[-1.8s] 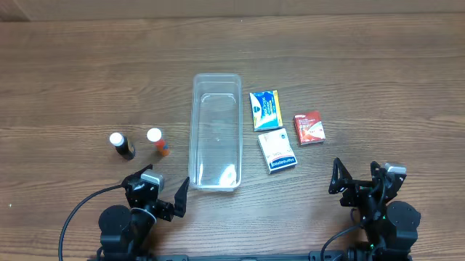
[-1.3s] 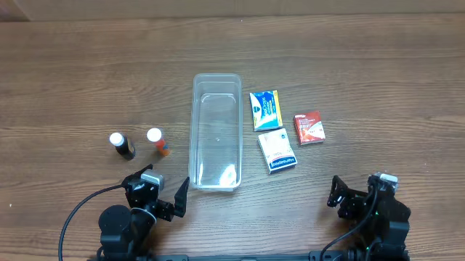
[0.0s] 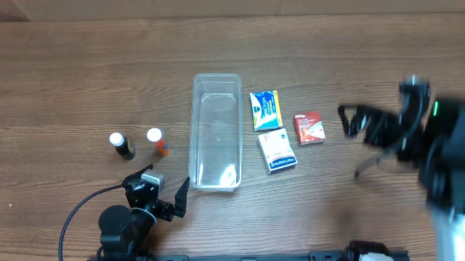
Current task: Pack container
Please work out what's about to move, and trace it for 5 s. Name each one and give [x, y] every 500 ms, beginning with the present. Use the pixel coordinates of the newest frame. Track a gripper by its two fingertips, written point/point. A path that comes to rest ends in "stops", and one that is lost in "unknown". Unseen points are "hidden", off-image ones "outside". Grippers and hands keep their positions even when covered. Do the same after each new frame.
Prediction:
blue and yellow VapoDrops box: [266, 110] [266, 110] [266, 110] [266, 110] [272, 112] [262, 85] [244, 97] [227, 108] [216, 115] stops
robot's right gripper: [341, 108]/[375, 116] [292, 81]/[327, 87] [259, 101]/[291, 99] [252, 114]/[283, 110] [265, 117]/[283, 114] [251, 89]/[273, 90] [202, 110]/[223, 110] [199, 114]/[226, 114] [203, 109]/[235, 106] [275, 103]/[313, 104] [267, 163]/[300, 157]

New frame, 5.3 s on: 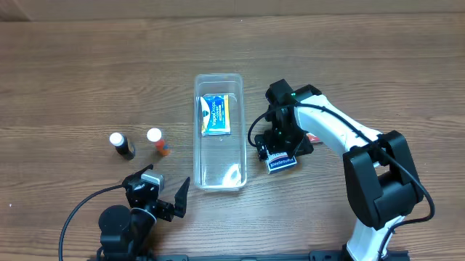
white Hansaplast box: [278, 151] [285, 148] [266, 125] [235, 113] [221, 142] [214, 154] stops
red and white box: [310, 128] [312, 128] hidden hidden [314, 128] [314, 128] [314, 128] [314, 129] [315, 128] [291, 116] [211, 106]
robot's right gripper: [263, 161]/[294, 155] [277, 151]/[299, 149] [276, 117]/[299, 116] [206, 131]/[230, 128] [203, 148]/[232, 147] [209, 137]/[240, 137] [300, 83]/[339, 88] [302, 123]/[334, 122] [305, 133]/[327, 134] [282, 110]/[304, 111] [203, 111]/[227, 109]

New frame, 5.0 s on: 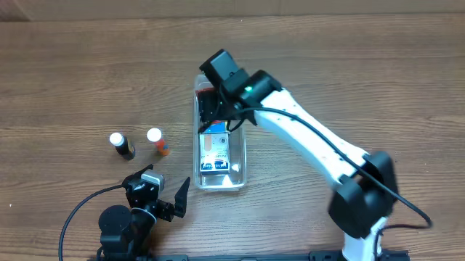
red and white box: [211, 106] [211, 110] [211, 114] stops
robot's left gripper: [153, 167]/[188, 179] [153, 167]/[188, 179] [153, 167]/[188, 179] [153, 166]/[188, 178] [117, 150]/[159, 153] [88, 101]/[134, 90] [84, 134]/[123, 115] [102, 137]/[134, 125] [113, 146]/[136, 138] [117, 145]/[130, 141] [110, 129]/[116, 128]
robot's right gripper: [203, 111]/[227, 109] [199, 109]/[228, 108] [226, 78]/[264, 78] [381, 44]/[414, 71] [388, 44]/[419, 72] stops

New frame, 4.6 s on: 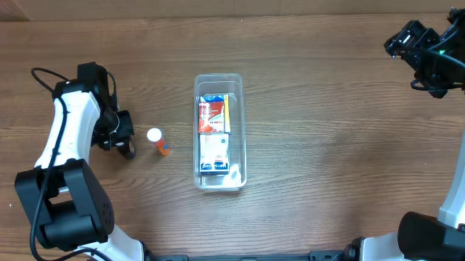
dark bottle with white cap: [124, 146] hidden hidden hidden [238, 120] [240, 119] stops
orange tube with white cap: [159, 142] [159, 142] hidden hidden hidden [159, 142] [159, 142] [159, 142] [158, 143] [158, 144] [169, 125]
robot's left gripper: [119, 144]/[126, 142] [109, 111]/[116, 109] [203, 86]/[210, 87] [226, 112]/[233, 112] [231, 117]/[237, 116] [207, 114]/[244, 111] [112, 108]/[155, 96] [135, 136]/[171, 134] [141, 136]/[167, 135] [149, 139]/[159, 139] [151, 107]/[162, 107]

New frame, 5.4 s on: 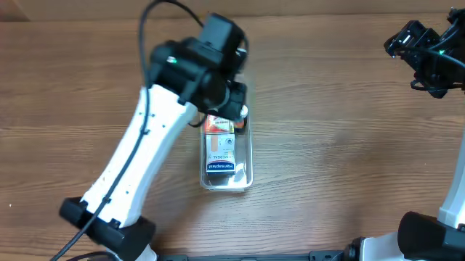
white Hansaplast box: [220, 154] [241, 154] stops
red and white box: [217, 117] [235, 117] [233, 117] [232, 117] [232, 117] [232, 116] [232, 116] [232, 116] [232, 116] [232, 117] [226, 118]
orange tube with white cap: [235, 116] [247, 126] [245, 127] [244, 120] [243, 108] [243, 96] [244, 93] [246, 95] [246, 95] hidden hidden
clear plastic container: [226, 132] [240, 132] [235, 133] stops
robot's left gripper: [223, 105]/[235, 107] [245, 124]/[255, 128] [244, 121]/[254, 124] [236, 131]/[245, 135] [216, 89]/[229, 91] [233, 79]/[243, 81] [234, 89]/[246, 92] [221, 82]/[245, 88] [222, 113]/[225, 114] [235, 125]/[240, 127] [225, 125]/[231, 128]

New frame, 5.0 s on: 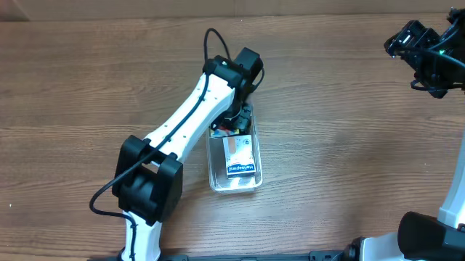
white Hansaplast box: [239, 156] [232, 157] stops
red and white box: [226, 118] [217, 119] stops
robot's left gripper: [225, 125]/[231, 128] [203, 123]/[212, 123] [146, 95]/[186, 90] [81, 103]/[129, 86] [83, 102]/[131, 86] [83, 102]/[131, 86] [83, 102]/[131, 86] [83, 102]/[131, 86] [83, 102]/[131, 86] [83, 102]/[131, 86] [77, 106]/[128, 91]
robot's right gripper: [387, 45]/[419, 73] [387, 45]/[419, 73] [387, 45]/[419, 73] [387, 45]/[419, 73] [386, 45]/[418, 73] [360, 35]/[413, 32] [343, 134]/[387, 131] [347, 156]/[386, 160] [337, 162]/[374, 164] stops

